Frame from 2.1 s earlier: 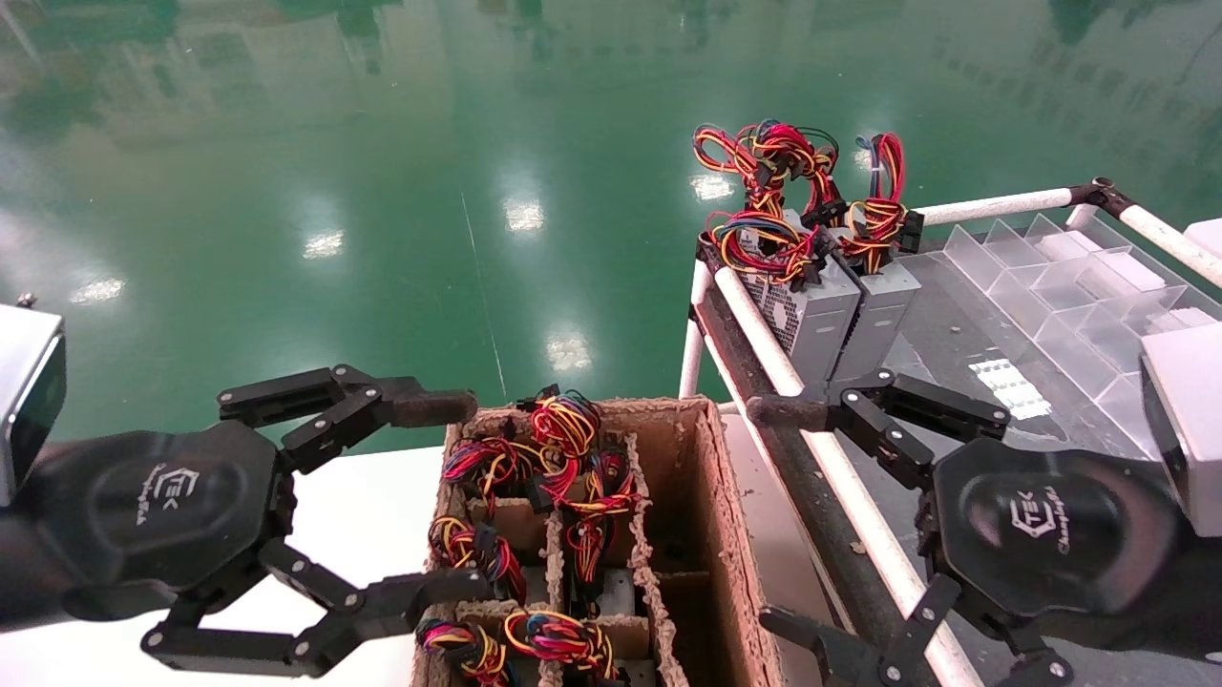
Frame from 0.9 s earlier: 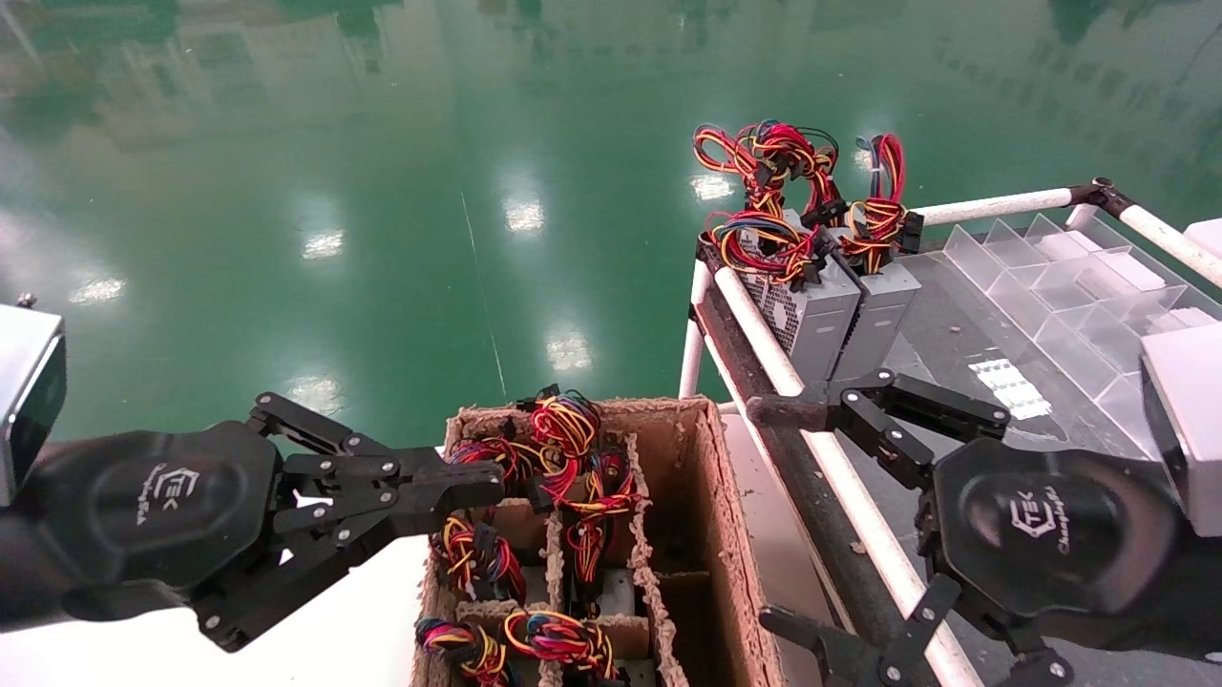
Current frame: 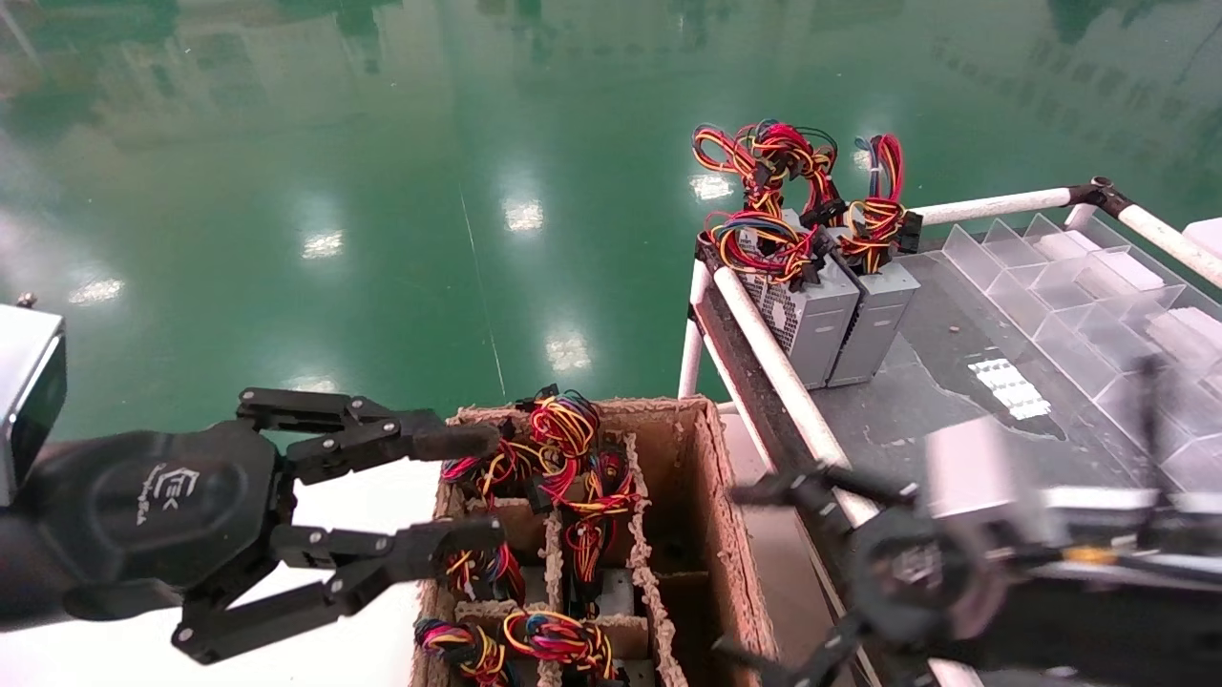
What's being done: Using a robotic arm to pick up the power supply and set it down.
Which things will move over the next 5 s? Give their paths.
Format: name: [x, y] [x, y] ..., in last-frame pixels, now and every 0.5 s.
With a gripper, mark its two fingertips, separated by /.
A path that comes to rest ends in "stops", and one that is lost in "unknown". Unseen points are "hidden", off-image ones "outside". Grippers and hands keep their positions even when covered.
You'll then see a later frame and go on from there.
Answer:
grey power supply with coloured cables: [584, 658] [584, 658] [584, 658] [584, 658] [586, 656] [589, 654] [605, 628] [659, 529] [811, 373] [948, 327] [1001, 326]
robot's left gripper: [406, 494]/[408, 446] [388, 537]/[395, 414] [367, 565]/[381, 395] stops
robot's right gripper: [686, 640]/[707, 512] outside/[605, 612] outside/[558, 611] outside/[546, 621] [531, 669]/[538, 640] [540, 644]/[542, 636] [560, 564]/[562, 558] [648, 367]/[650, 363] [849, 161]/[852, 158] [1015, 149]/[1018, 147] [1061, 174]/[1065, 173]

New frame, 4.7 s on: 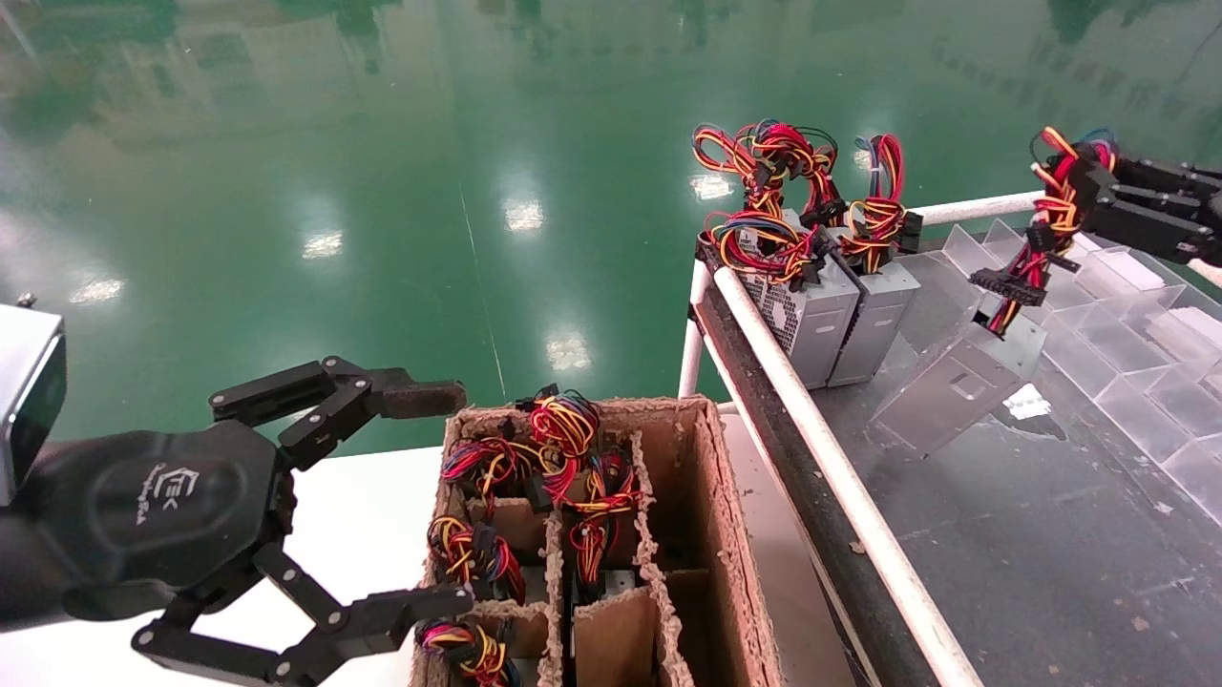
grey power supply with coloured cables: [985, 338] [1012, 319] [964, 276] [937, 262] [921, 255] [916, 260] stops
robot's right gripper: [1048, 163]/[1051, 161] [1056, 167]/[1060, 165] [1019, 139]/[1023, 138] [964, 127]/[968, 125] [921, 108]/[924, 106] [893, 121]/[896, 119] [885, 133]/[888, 131] [902, 139]/[915, 132] [937, 104]/[982, 82] outside outside

